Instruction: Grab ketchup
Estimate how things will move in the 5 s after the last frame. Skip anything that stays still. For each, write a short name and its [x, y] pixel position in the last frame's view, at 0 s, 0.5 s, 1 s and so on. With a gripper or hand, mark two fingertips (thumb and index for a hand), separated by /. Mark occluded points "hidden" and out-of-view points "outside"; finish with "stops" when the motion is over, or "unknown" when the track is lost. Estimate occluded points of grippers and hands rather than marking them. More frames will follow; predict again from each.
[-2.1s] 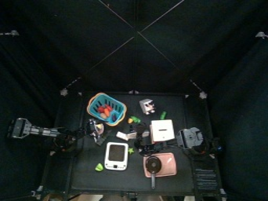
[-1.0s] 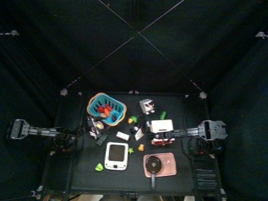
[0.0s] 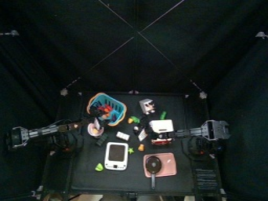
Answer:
left gripper: [109, 113]/[109, 122] [106, 107]/[108, 118] [106, 105]/[108, 116] [107, 105]/[110, 114] [109, 105]/[111, 113] [111, 105]/[112, 113] [111, 107]/[113, 114] [110, 107]/[112, 114] stops
human hand: outside outside outside outside outside [85, 196]/[83, 186] [86, 194]/[86, 184] [87, 195]/[86, 184] [88, 197]/[87, 187] stops

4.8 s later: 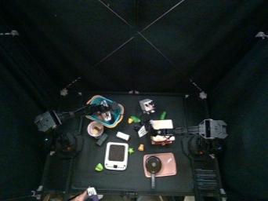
red ketchup bottle: hidden hidden hidden hidden hidden hidden hidden hidden [117, 118] [123, 121] [129, 124]
left gripper: [111, 109]/[113, 115] [110, 109]/[112, 115] [109, 109]/[111, 115] [109, 109]/[110, 114] [108, 109]/[110, 114] [108, 109]/[110, 113] [109, 109]/[110, 113] [113, 111]/[113, 116] [118, 115]/[117, 120] [123, 119]/[123, 123] [129, 122]/[128, 126]

